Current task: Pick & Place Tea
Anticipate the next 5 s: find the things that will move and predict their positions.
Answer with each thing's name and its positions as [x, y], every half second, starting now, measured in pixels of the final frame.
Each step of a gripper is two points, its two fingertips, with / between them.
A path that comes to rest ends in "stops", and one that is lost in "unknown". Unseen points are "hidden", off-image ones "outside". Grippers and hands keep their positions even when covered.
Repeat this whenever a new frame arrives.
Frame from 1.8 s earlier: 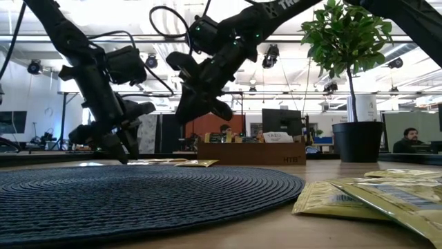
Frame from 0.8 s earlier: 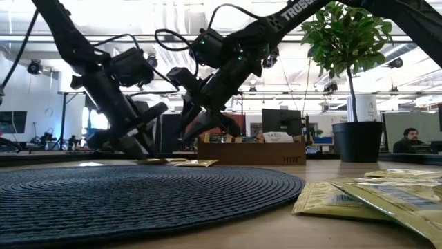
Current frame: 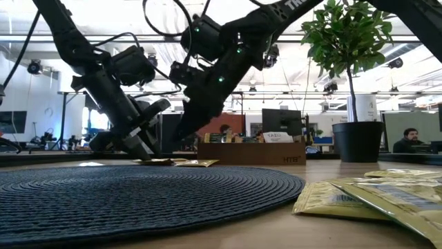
yellow tea packet: [153, 162] [153, 162] [153, 163] [153, 163] [160, 156] [171, 144] [191, 136] [248, 138] [233, 147] [210, 157] [188, 167]
robot's left gripper: [151, 164]/[160, 158] [152, 164]/[161, 158] [152, 164]/[161, 158] [154, 163]/[164, 156] [154, 163]/[164, 156] [160, 134]/[168, 127] [159, 104]/[165, 98] [155, 114]/[160, 107] [155, 114]/[160, 108] [155, 115]/[160, 109] [143, 121]/[148, 112]
robot's right gripper: [174, 141]/[175, 140] [175, 163]/[176, 159] [174, 161]/[174, 156] [169, 167]/[167, 161] [165, 160]/[165, 159] [176, 132]/[176, 132] [195, 114]/[195, 114] [243, 115]/[243, 115] [227, 128]/[227, 128] [209, 125]/[211, 127] [189, 118]/[200, 129]

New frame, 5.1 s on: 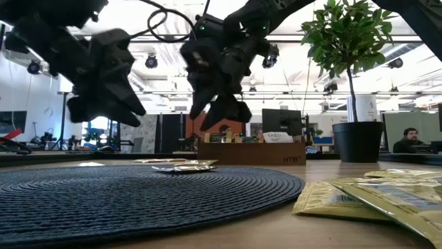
yellow tea packet: [197, 163] [197, 163] [197, 163] [196, 163] [191, 163] [186, 163] [182, 163] [182, 163] [184, 163] [188, 164] [191, 164]
round dark blue placemat: [131, 200] [131, 200] [131, 200] [130, 199] [127, 195] [123, 191] [120, 189] [124, 195] [127, 197] [130, 198] [133, 198]
robot's left gripper: [138, 123]/[143, 114] [176, 126]/[188, 109] [165, 164]/[182, 154] [158, 165]/[174, 157] [149, 170]/[163, 167] [149, 160]/[163, 155] [127, 177]/[143, 169] [144, 137]/[159, 126] [129, 164]/[144, 152] [144, 166]/[158, 154] [159, 158]/[171, 145]
robot's right gripper: [193, 118]/[202, 128] [230, 122]/[229, 131] [240, 128]/[239, 137] [243, 131]/[242, 139] [243, 132]/[242, 139] [239, 132]/[238, 139] [237, 133]/[236, 139] [233, 132]/[233, 138] [198, 136]/[197, 140] [210, 168]/[210, 170] [211, 172]/[211, 174]

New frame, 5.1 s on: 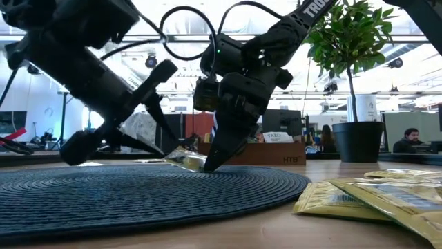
yellow tea packet: [186, 160] [188, 159] [189, 156] [186, 141] [191, 107] [209, 97] [217, 114] [217, 124] [216, 135] [216, 142] [217, 142]
robot's left gripper: [164, 152]/[176, 140] [173, 153]/[186, 141] [183, 153]/[192, 145] [187, 141]/[187, 140] [183, 89]/[183, 89] [208, 91]/[208, 91] [218, 107]/[218, 107] [215, 123]/[215, 123] [216, 134]/[216, 134] stops
robot's right gripper: [211, 172]/[211, 174] [213, 172]/[212, 174] [212, 172]/[212, 174] [209, 150]/[208, 152] [233, 80]/[233, 82] [255, 83]/[256, 85] [284, 89]/[286, 91] stops

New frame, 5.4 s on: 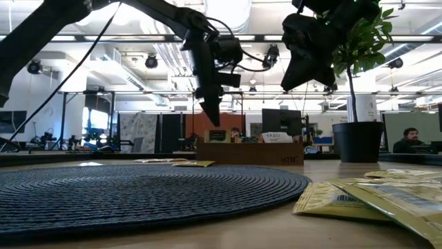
yellow tea packet: [193, 164] [193, 164] [193, 164] [193, 164] [193, 164] [193, 164] [202, 163] [214, 160] [220, 160] [222, 156] [220, 133]
round dark blue placemat: [135, 198] [135, 198] [135, 198] [135, 198] [135, 198] [135, 198] [138, 197] [142, 196] [146, 197] [149, 199] [149, 199]
robot's left gripper: [217, 125]/[216, 125] [213, 110]/[213, 111] [192, 96]/[193, 96] [193, 129]/[193, 127] [184, 144]/[185, 144] [180, 156]/[182, 156] [181, 164]/[184, 164] [190, 175]/[193, 174] [198, 171]/[201, 170] [201, 168]/[205, 167] [206, 140]/[210, 137]
robot's right gripper: [282, 88]/[284, 90] [282, 88]/[284, 90] [281, 87]/[283, 89] [281, 88]/[282, 90] [261, 107]/[262, 109] [242, 128]/[244, 131] [238, 144]/[241, 147] [230, 149]/[235, 154] [228, 156]/[237, 164] [221, 150]/[227, 156] [223, 148]/[223, 148]

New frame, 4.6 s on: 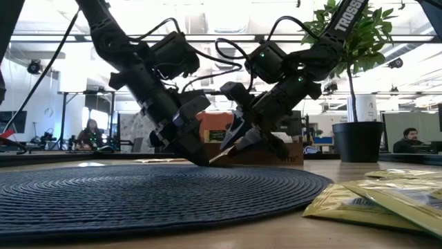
yellow tea packet: [222, 155] [220, 128] [218, 101] [224, 76] [223, 54] [220, 47] [221, 50] stops
robot's left gripper: [203, 166]/[206, 165] [202, 127]/[205, 124] [180, 94]/[185, 90] [202, 64]/[205, 58] [203, 48]/[205, 42] [198, 43]/[200, 37] [198, 50]/[200, 44] [197, 49]/[201, 38] [205, 53]/[208, 40] [210, 57]/[212, 45] [210, 57]/[211, 52]
robot's right gripper: [222, 150]/[227, 156] [222, 143]/[222, 143] [218, 98]/[218, 98] [232, 78]/[232, 78] [218, 42]/[218, 42] [223, 48]/[223, 48] [223, 50]/[223, 50] stops

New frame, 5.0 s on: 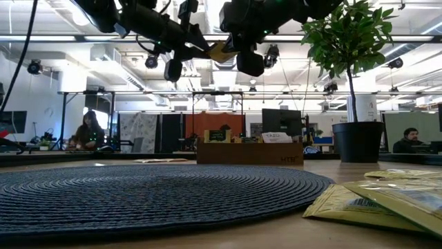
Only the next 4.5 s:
yellow tea packet: [222, 51] [220, 52] [211, 58] [195, 79] [189, 91] [194, 88] [199, 85] [203, 81] [205, 75] [201, 74]
robot's left gripper: [210, 57]/[211, 52] [212, 52]/[212, 52] [207, 56]/[207, 56] [195, 84]/[195, 83] [191, 70]/[191, 70] [187, 75]/[187, 75] [204, 71]/[204, 71] [206, 70]/[206, 70] [206, 69]/[206, 69] [209, 64]/[209, 64]
robot's right gripper: [222, 51]/[222, 51] [220, 51]/[220, 51] [221, 53]/[221, 51] [219, 80]/[220, 80] [208, 58]/[208, 60] [209, 65]/[208, 68] [208, 63]/[207, 67] [208, 65]/[208, 67] [209, 68]/[209, 69] [209, 83]/[209, 84]

